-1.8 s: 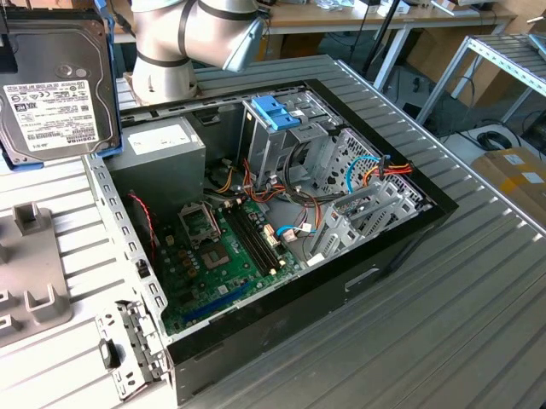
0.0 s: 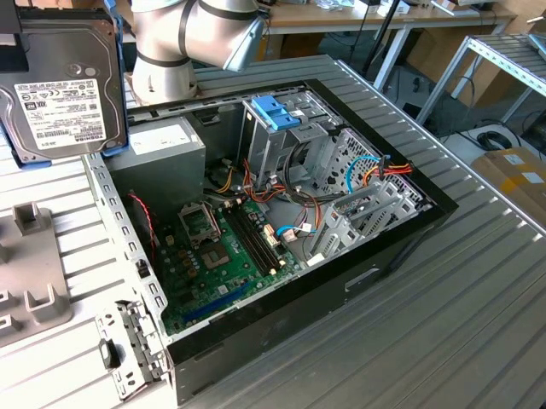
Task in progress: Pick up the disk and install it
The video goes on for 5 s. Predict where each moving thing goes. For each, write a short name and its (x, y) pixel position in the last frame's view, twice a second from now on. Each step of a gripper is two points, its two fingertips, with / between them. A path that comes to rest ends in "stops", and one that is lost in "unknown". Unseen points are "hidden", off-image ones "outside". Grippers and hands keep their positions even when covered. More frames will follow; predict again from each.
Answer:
hard disk in blue caddy: (55, 87) (57, 87) (59, 86) (61, 86) (63, 86) (65, 85) (67, 85) (68, 85) (70, 85) stops
gripper: (20, 57)/(26, 77) (22, 57)/(28, 77) (25, 57)/(31, 76) (27, 57)/(33, 76) (29, 56)/(35, 76) (30, 56)/(36, 76) (32, 56)/(38, 75) (34, 56)/(41, 75) (36, 56)/(42, 75) (38, 55)/(45, 75) (40, 55)/(47, 74)

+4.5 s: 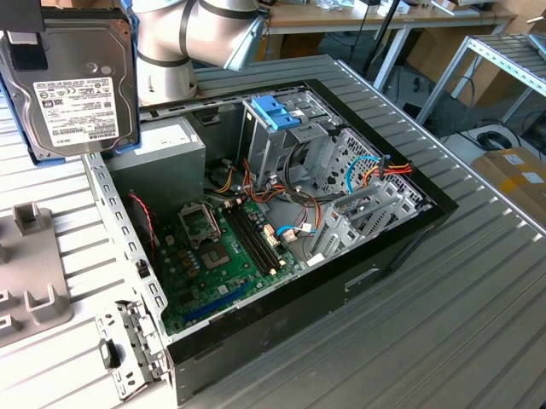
hard disk in blue caddy: (72, 84) (74, 84) (76, 84) (78, 84) (80, 84) (82, 84) (84, 84) (87, 84) (89, 84) (91, 84) (93, 84)
gripper: (38, 55)/(45, 75) (40, 55)/(47, 74) (43, 55)/(49, 74) (45, 55)/(52, 74) (47, 55)/(54, 74) (50, 54)/(57, 73) (52, 54)/(59, 73) (54, 54)/(61, 73) (57, 54)/(64, 72) (60, 53)/(67, 72) (62, 53)/(70, 72)

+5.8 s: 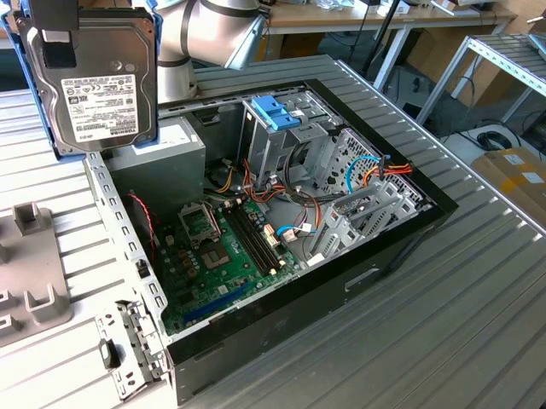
hard disk in blue caddy: (96, 83) (98, 83) (100, 83) (101, 83) (103, 83) (105, 83) (108, 85) (110, 86) (113, 87) (115, 88) (119, 88)
gripper: (65, 53)/(73, 71) (67, 53)/(75, 71) (69, 52)/(76, 71) (70, 52)/(78, 71) (73, 52)/(81, 70) (76, 52)/(84, 70) (79, 54)/(87, 73) (81, 57)/(89, 75) (84, 58)/(92, 77) stops

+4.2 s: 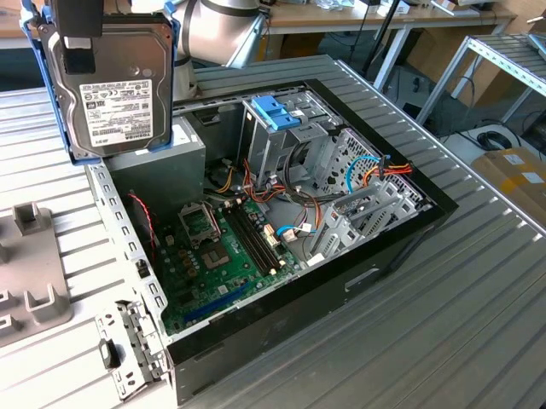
hard disk in blue caddy: (113, 88) (117, 88) (120, 88) (124, 88) (127, 89) (128, 89) (130, 89) (132, 89) stops
gripper: (84, 58)/(92, 77) (86, 58)/(94, 77) (88, 59)/(96, 77) (91, 59)/(99, 77) (98, 59)/(107, 77) (101, 59)/(109, 77) (102, 59)/(111, 77) (105, 59)/(113, 77) (106, 59)/(115, 77) stops

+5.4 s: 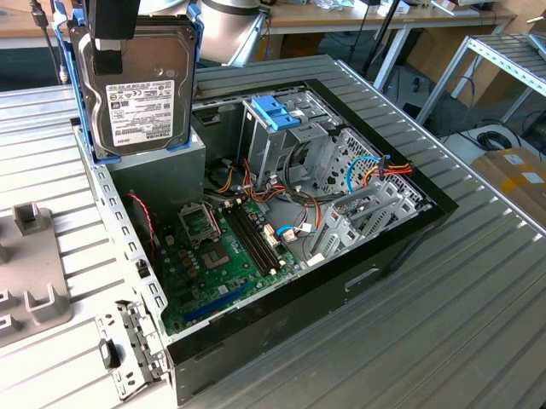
hard disk in blue caddy: (137, 89) (139, 89) (141, 89) (142, 88) (144, 88) (146, 88) (148, 88) (150, 88) (152, 87) stops
gripper: (110, 59)/(119, 77) (111, 59)/(120, 77) (113, 58)/(122, 77) (115, 58)/(124, 77) (117, 58)/(126, 76) (118, 58)/(128, 76) (121, 58)/(130, 76) (123, 58)/(133, 76) (126, 57)/(135, 75) stops

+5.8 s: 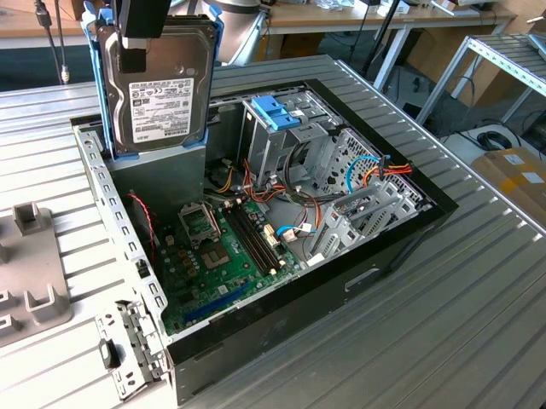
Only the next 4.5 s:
hard disk in blue caddy: (159, 87) (160, 87) (162, 87) (164, 86) (166, 86) (168, 86) (170, 86) (172, 85) stops
gripper: (133, 57)/(142, 75) (134, 57)/(144, 74) (136, 56)/(146, 74) (139, 56)/(148, 74) (141, 56)/(150, 74) (143, 56)/(153, 74) (145, 56)/(155, 73) (147, 56)/(157, 73) stops

